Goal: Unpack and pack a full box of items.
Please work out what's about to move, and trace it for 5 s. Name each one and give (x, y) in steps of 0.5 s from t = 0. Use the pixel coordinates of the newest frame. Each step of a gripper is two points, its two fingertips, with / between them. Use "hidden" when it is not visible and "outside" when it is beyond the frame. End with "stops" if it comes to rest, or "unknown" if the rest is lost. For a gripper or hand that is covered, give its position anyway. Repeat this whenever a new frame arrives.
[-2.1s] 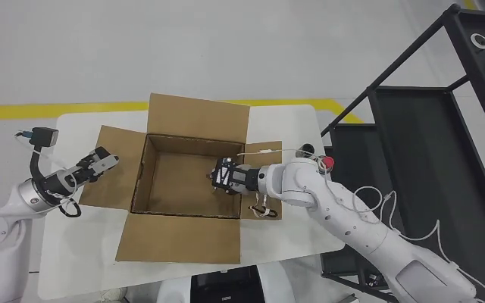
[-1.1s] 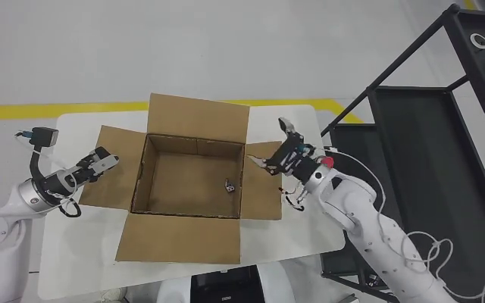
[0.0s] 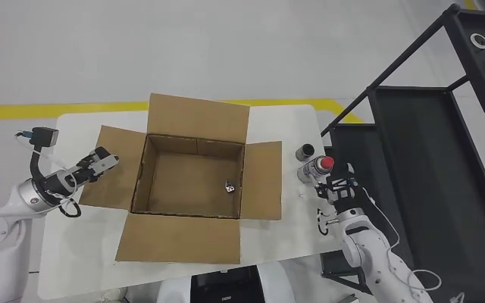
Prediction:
blue spray can with red cap: (314, 169) (314, 169) (314, 169) (315, 169) (318, 168) (321, 167) (315, 169) (271, 180) (227, 192) (215, 191) (202, 186)
robot's right gripper: (306, 176)/(348, 165) (304, 177)/(346, 165) (305, 178)/(342, 169) (295, 172)/(330, 165) (297, 169)/(325, 163) (307, 162)/(327, 157) (299, 172)/(316, 156) (229, 197)/(242, 173) (204, 205)/(218, 185) (204, 204)/(217, 187) (189, 191)/(204, 185)

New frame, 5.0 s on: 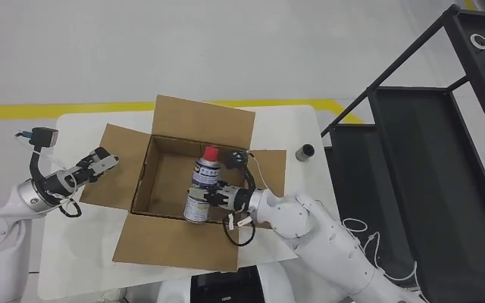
blue spray can with red cap: (202, 186) (198, 186) (193, 186) (188, 188) (192, 190) (214, 194) (219, 195) stops
robot's right gripper: (189, 191)/(204, 185) (185, 187)/(202, 189) (176, 186)/(202, 190) (169, 176)/(201, 175) (246, 152)/(265, 138) (250, 155)/(269, 140) stops

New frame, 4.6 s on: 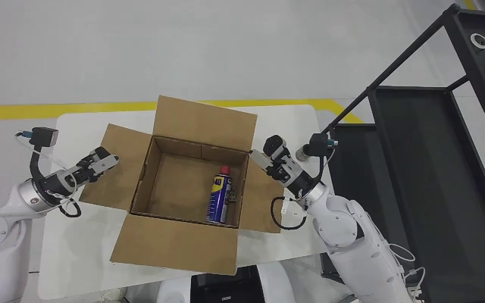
hollow metal cylinder: (305, 152) (305, 152) (305, 152) (305, 152) (305, 152) (305, 152) (305, 152) (305, 152) (305, 152) (310, 146) (316, 139)
robot's right gripper: (250, 155)/(269, 140) (250, 155)/(269, 140) (254, 150)/(272, 136) (301, 129)/(330, 128) (304, 149)/(341, 147) (295, 150)/(332, 145) (295, 151)/(332, 146) (293, 147)/(330, 143) (294, 146)/(330, 145) (293, 144)/(320, 143) (298, 138)/(313, 137)

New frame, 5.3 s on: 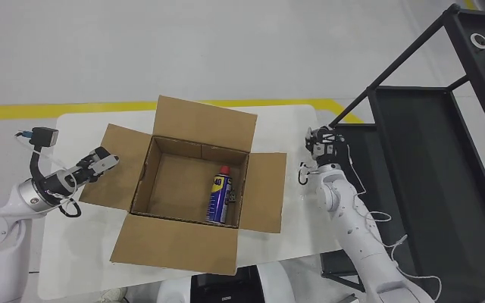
hollow metal cylinder: (320, 135) (282, 151) (243, 168) (213, 181) (210, 179) (197, 175) (185, 178) (180, 179) (180, 177) (184, 176) (189, 175)
robot's right gripper: (307, 128)/(323, 127) (295, 124)/(314, 116) (237, 164)/(250, 145) (195, 190)/(205, 170) (194, 192)/(204, 172) (186, 190)/(186, 167) (168, 193)/(169, 171) (171, 196)/(172, 177) (169, 191)/(170, 172) (173, 188)/(174, 170) (176, 195)/(178, 157)

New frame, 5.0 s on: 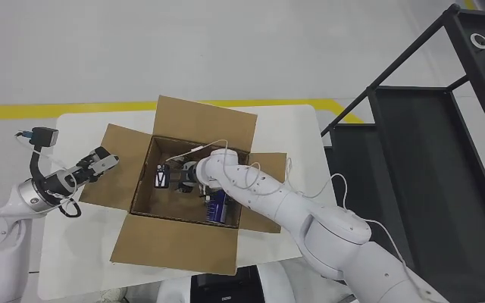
robot's left gripper: (114, 153)/(115, 159) (114, 153)/(115, 159) (114, 153)/(115, 159) (114, 153)/(115, 159) (114, 153)/(115, 159) (67, 150)/(66, 146) (92, 157)/(97, 147) (116, 148)/(105, 144) (155, 144)/(147, 146) (173, 160)/(172, 166) (174, 167)/(180, 174)
robot's right gripper: (176, 195)/(178, 157) (161, 190)/(164, 144) (194, 201)/(200, 148) (251, 196)/(258, 147) (251, 195)/(258, 147) (302, 158)/(299, 143) (300, 168)/(299, 166) (288, 186)/(274, 177) (265, 191)/(249, 184) (240, 200)/(230, 194) (230, 204)/(228, 197)

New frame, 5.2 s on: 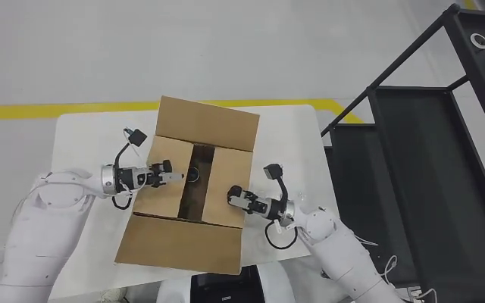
cardboard box: (193, 183) (193, 183) (193, 183) (193, 182) (193, 179) (194, 176) (194, 172) stops
robot's left gripper: (174, 169)/(182, 177) (166, 153)/(163, 162) (132, 144)/(119, 151) (121, 148)/(108, 153) (117, 148)/(104, 153) (119, 149)/(107, 153) (135, 167)/(111, 173) (149, 196)/(134, 198) (149, 192)/(139, 191) (146, 190)/(135, 190) (149, 189)/(139, 188)
robot's right gripper: (232, 201)/(229, 194) (254, 188)/(243, 181) (259, 226)/(250, 218) (244, 253)/(241, 246) (243, 255)/(229, 244) (237, 215)/(229, 208) (230, 206)/(229, 197) (232, 205)/(229, 194) (256, 165)/(251, 155) (250, 128)/(259, 126) (251, 123)/(248, 121)

